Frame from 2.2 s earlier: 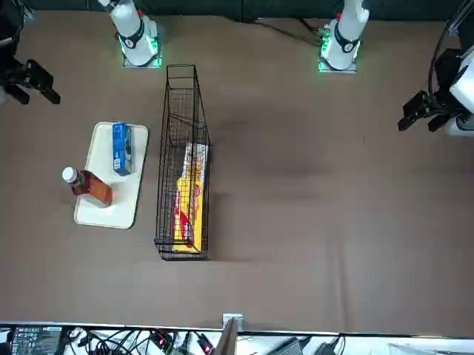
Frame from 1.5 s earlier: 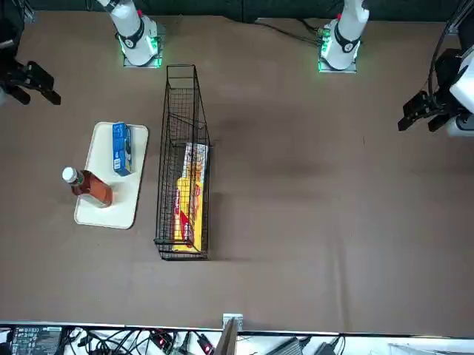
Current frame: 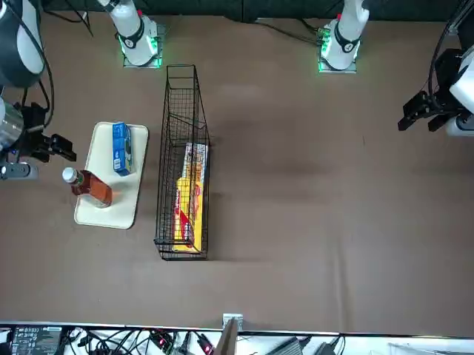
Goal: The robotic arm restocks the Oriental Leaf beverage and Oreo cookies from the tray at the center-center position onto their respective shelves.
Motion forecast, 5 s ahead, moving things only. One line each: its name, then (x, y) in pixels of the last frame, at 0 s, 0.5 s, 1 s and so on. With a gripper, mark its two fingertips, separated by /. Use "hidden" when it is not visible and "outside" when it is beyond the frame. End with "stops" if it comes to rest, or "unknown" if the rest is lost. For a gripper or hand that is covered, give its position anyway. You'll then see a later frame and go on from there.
left gripper: (75, 160)/(47, 161) (74, 167)/(47, 169) (75, 173)/(49, 175) (79, 177)/(54, 180) (84, 178)/(60, 181) (84, 178)/(60, 181) (82, 177)/(59, 180) (83, 177)/(59, 180) (85, 178)/(61, 181) (86, 179)/(65, 182) (86, 179)/(69, 182)

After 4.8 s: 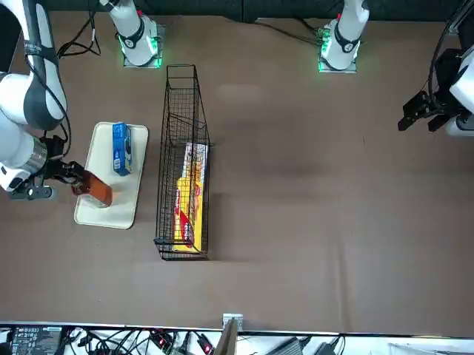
amber tea bottle with white cap: (90, 187) (90, 187) (90, 187) (92, 186) (97, 181) (107, 168) (115, 150) (118, 145) (124, 143) (133, 140) (145, 137)
left gripper: (86, 179)/(68, 182) (85, 179)/(72, 182) (84, 178)/(75, 183) (85, 177)/(76, 181) (86, 170)/(77, 176) (90, 154)/(80, 161) (93, 136)/(84, 145) (94, 131)/(86, 140) (98, 129)/(91, 139) (107, 127)/(101, 138) (120, 125)/(114, 135)

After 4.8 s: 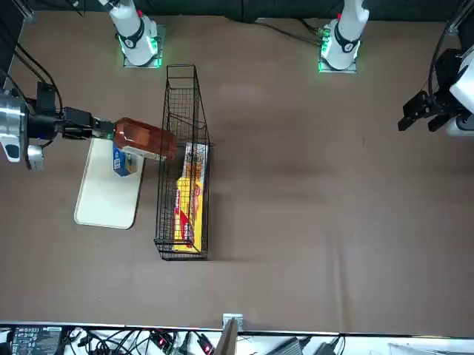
amber tea bottle with white cap: (139, 138) (150, 137) (160, 137) (168, 140) (173, 142) (176, 144) (178, 146) (179, 147) (180, 148) (181, 151) (180, 153)
left gripper: (113, 126)/(107, 136) (126, 124)/(120, 134) (137, 123)/(132, 133) (145, 125)/(140, 134) (152, 127)/(147, 136) (156, 129)/(151, 137) (159, 129)/(154, 137) (161, 130)/(157, 138) (161, 131)/(156, 139) (156, 132)/(149, 140) (143, 133)/(132, 139)

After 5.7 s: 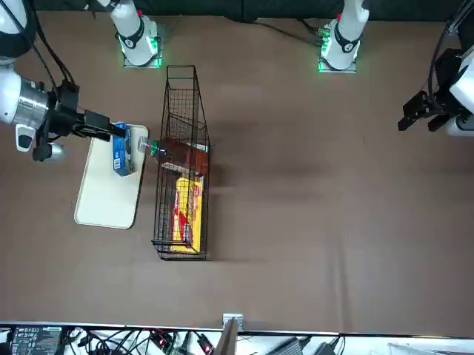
left gripper: (125, 133)/(110, 139) (114, 136)/(95, 140) (113, 139)/(93, 143) (121, 144)/(101, 147) (125, 147)/(106, 150) (130, 150)/(110, 153) (131, 151)/(112, 154) (131, 152)/(113, 154) stops

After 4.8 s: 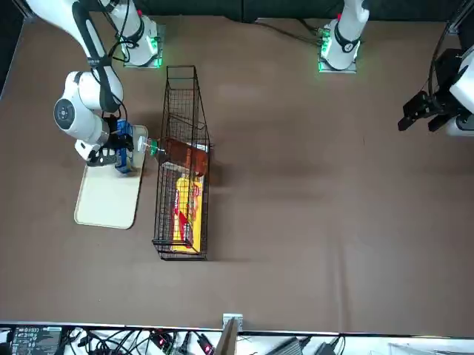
blue Oreo cookie box: (124, 146) (121, 149) (97, 151) (84, 149) (76, 146) (83, 134) (116, 127) (136, 129) (147, 127) (157, 126) (164, 127)
left gripper: (133, 149)/(117, 151) (129, 150)/(113, 152) (107, 153)/(90, 155) (96, 152)/(78, 152) (88, 148)/(70, 147) (95, 137)/(79, 133) (127, 131)/(110, 129) (147, 134)/(130, 131) (159, 133)/(140, 130) (169, 131)/(150, 128) (177, 132)/(156, 129)

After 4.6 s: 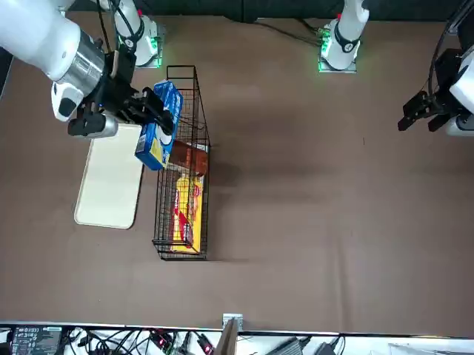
blue Oreo cookie box: (159, 126) (165, 127) (168, 129) (172, 142) (176, 152) (178, 157) stops
left gripper: (171, 131)/(151, 128) (178, 133)/(157, 130) (181, 134)/(160, 131) (182, 132)/(159, 134) (182, 131)/(158, 136) (172, 130)/(147, 135) (145, 125)/(117, 128) (117, 120)/(87, 122) (96, 116)/(65, 119) (81, 115)/(51, 118) (74, 115)/(44, 117)

